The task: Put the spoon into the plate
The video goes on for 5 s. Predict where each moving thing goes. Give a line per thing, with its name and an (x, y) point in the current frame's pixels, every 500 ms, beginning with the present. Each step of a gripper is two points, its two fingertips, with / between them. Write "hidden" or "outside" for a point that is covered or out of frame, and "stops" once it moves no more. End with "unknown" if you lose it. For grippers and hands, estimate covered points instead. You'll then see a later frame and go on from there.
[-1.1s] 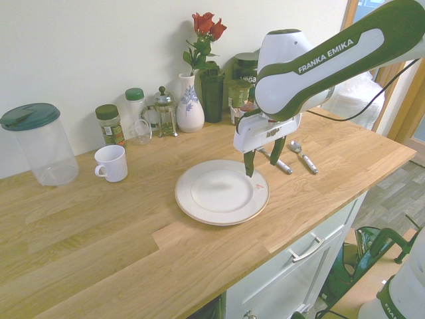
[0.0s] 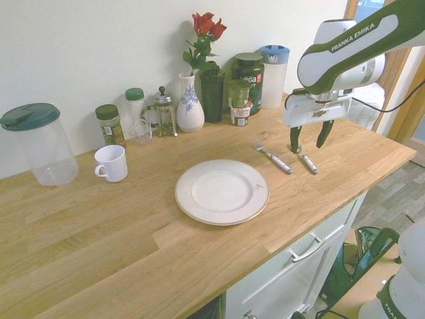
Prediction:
metal spoon with white handle: (304, 158) (304, 158) (304, 158) (305, 157) (306, 156) (298, 148) (273, 129) (233, 159) (223, 182) (224, 189) (222, 189)
robot gripper: (294, 152)/(319, 148) (299, 160)/(321, 155) (304, 167)/(322, 162) (307, 166)/(319, 163) (308, 164)/(314, 162) (301, 156)/(308, 154) (276, 138)/(283, 135) (238, 169)/(245, 164) (227, 192)/(235, 186) (228, 198)/(235, 192) (228, 197)/(236, 191)

